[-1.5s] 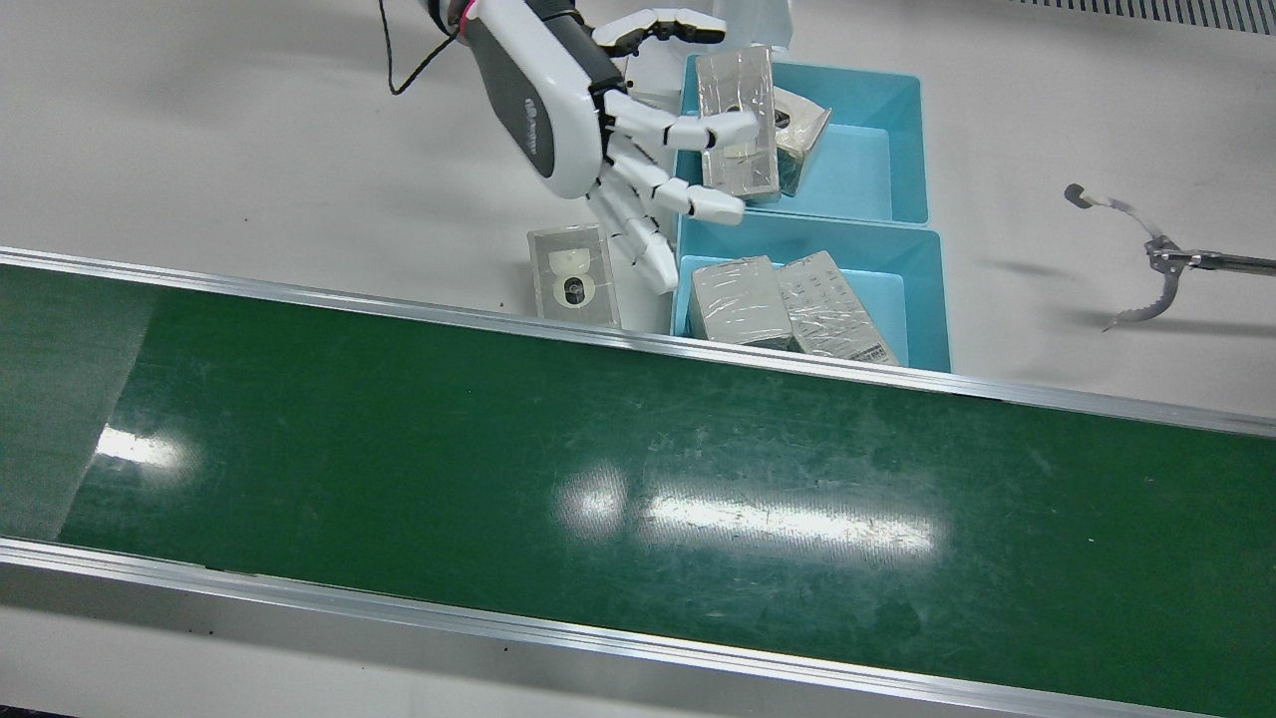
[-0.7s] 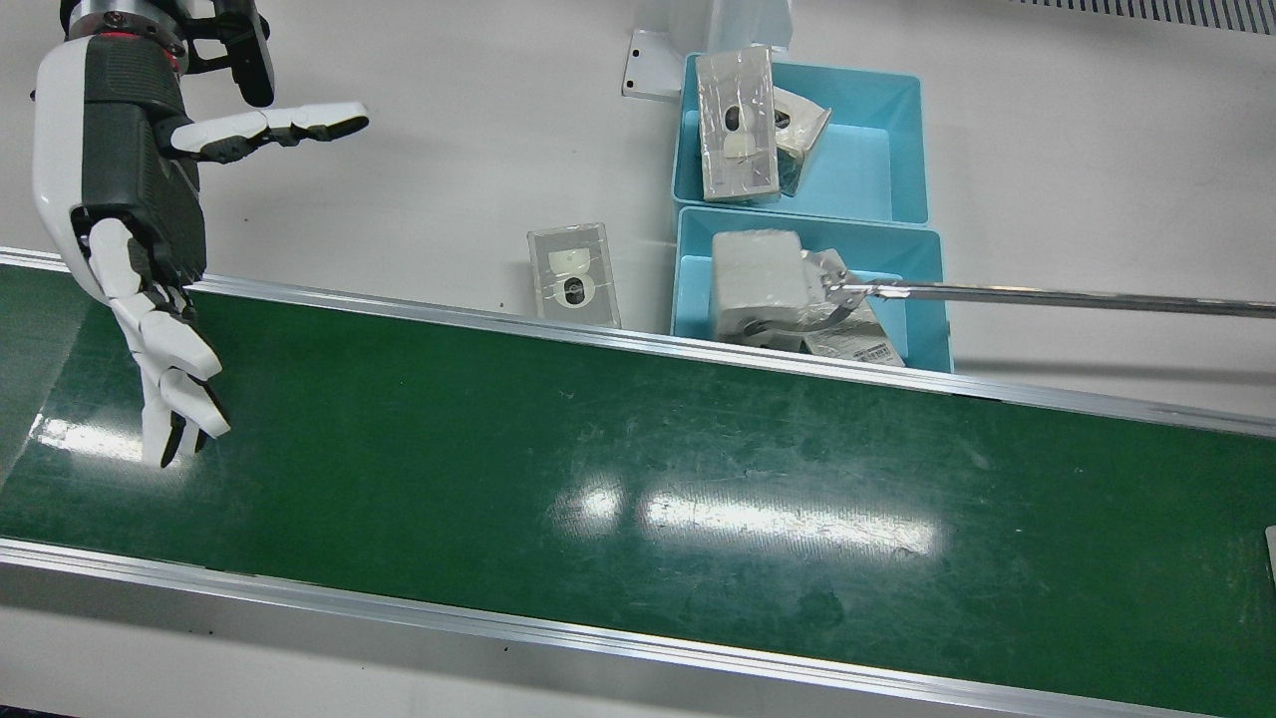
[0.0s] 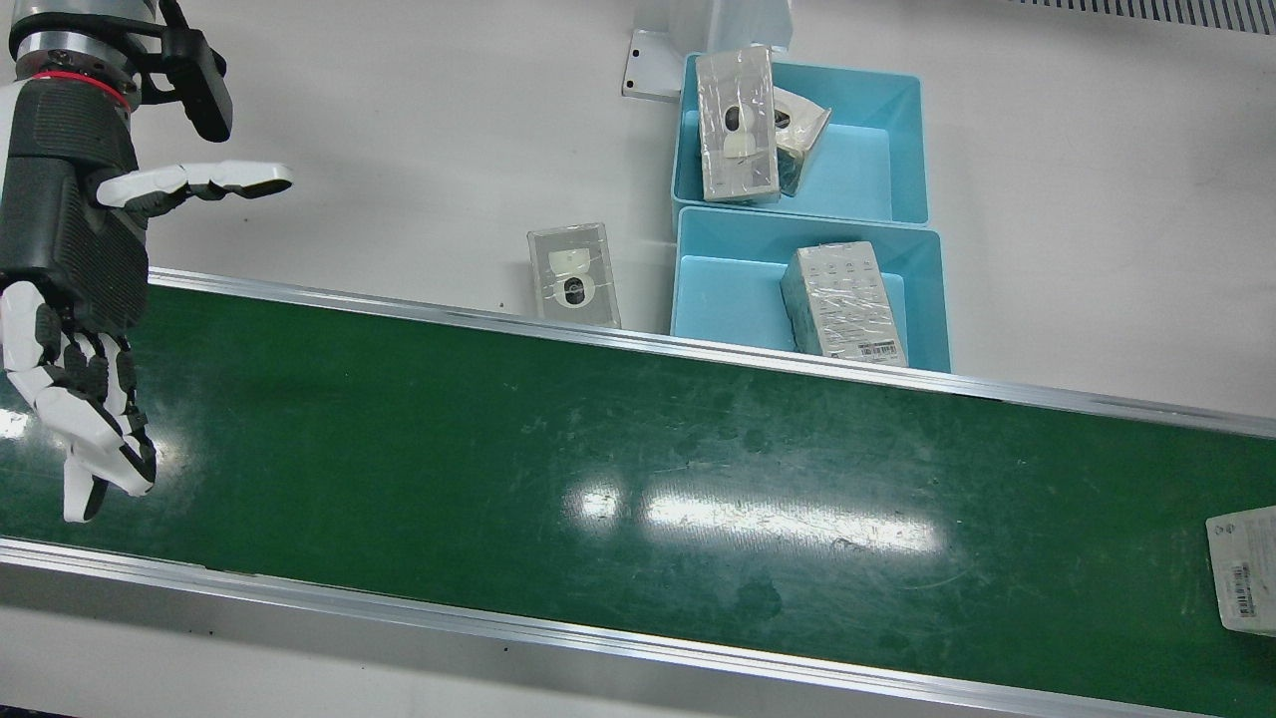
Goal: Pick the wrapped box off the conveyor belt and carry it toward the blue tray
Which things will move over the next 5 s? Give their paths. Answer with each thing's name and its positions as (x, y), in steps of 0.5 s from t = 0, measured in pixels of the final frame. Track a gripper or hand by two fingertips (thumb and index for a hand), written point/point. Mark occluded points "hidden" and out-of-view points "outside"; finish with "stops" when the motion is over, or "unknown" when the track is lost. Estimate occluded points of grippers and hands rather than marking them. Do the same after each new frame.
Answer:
large white wrapped box: (1268, 568) (1248, 559) (1229, 550) (1194, 542) (1155, 534) (1113, 527) (1072, 520) (1023, 512) (970, 504) (917, 496) (864, 489)
metal reacher claw: outside outside (901, 102)/(943, 108) (804, 105)/(820, 119) (763, 105)/(763, 134) (862, 98)/(874, 151) (962, 91)/(985, 168) outside outside outside outside
five-fingered robot hand: (291, 179)/(150, 485) (304, 181)/(171, 487) (316, 183)/(193, 490) (326, 188)/(206, 490) (334, 197)/(220, 495) (344, 211)/(237, 511) (353, 225)/(254, 527) (357, 234)/(265, 534) (358, 239)/(271, 534) (359, 243)/(278, 534) (363, 249)/(285, 533)

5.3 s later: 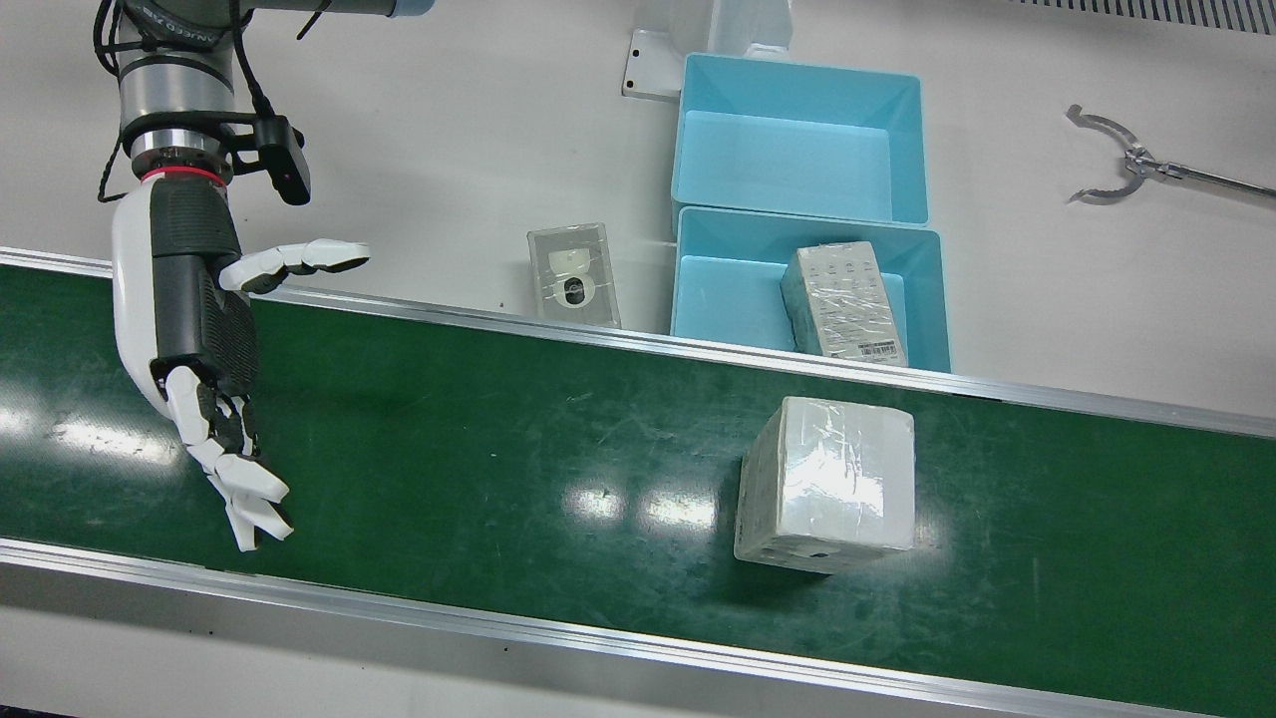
large white wrapped box: (827, 485) (772, 476) (716, 468) (660, 459) (604, 452) (549, 445) (516, 424) (526, 378) (553, 315) (696, 154) (823, 16)
five-fingered robot hand: (369, 253)/(289, 531) (395, 263)/(314, 532) (421, 273)/(338, 533) (447, 284)/(364, 535) (470, 300)/(396, 535) (493, 315)/(428, 536) (508, 315)/(458, 523) (507, 287)/(484, 485) (529, 247)/(530, 426) (697, 124)/(703, 228) (849, 16)/(860, 53)

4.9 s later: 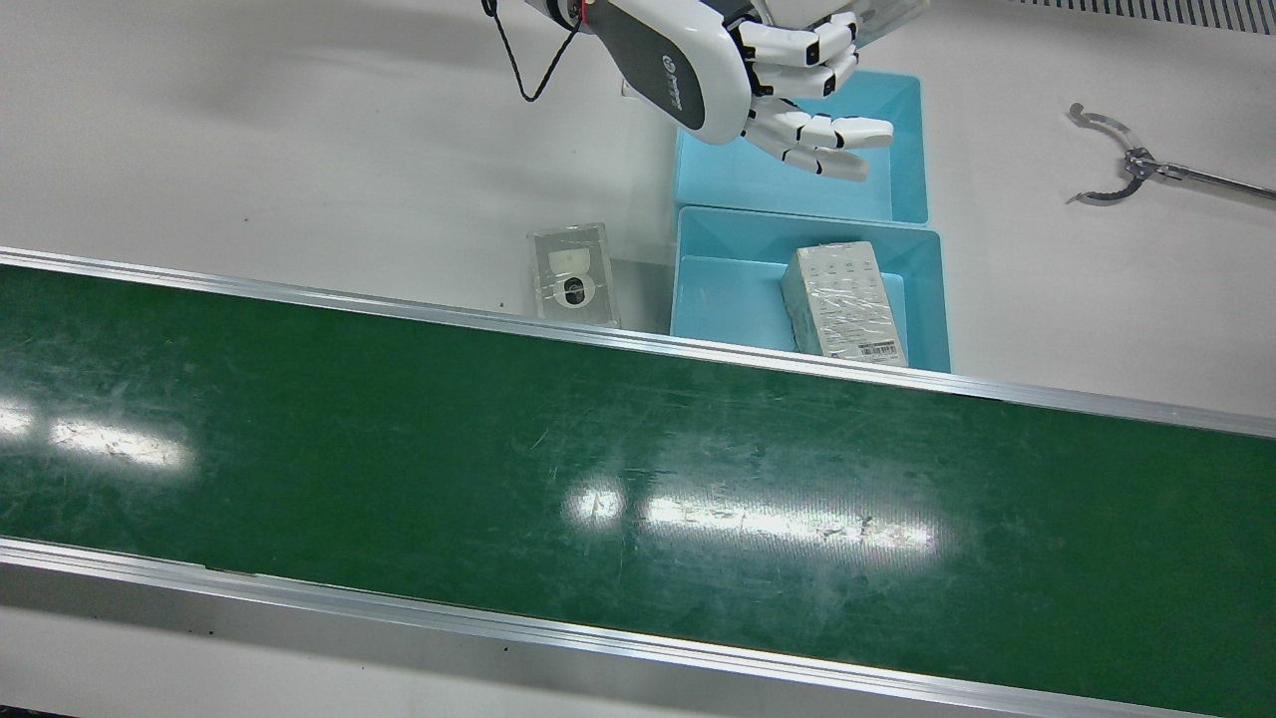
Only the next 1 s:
large white wrapped box: (821, 12) (833, 45) (844, 78)
five-fingered robot hand: (845, 16)/(855, 54) (877, 16)/(892, 47) (908, 16)/(929, 41)

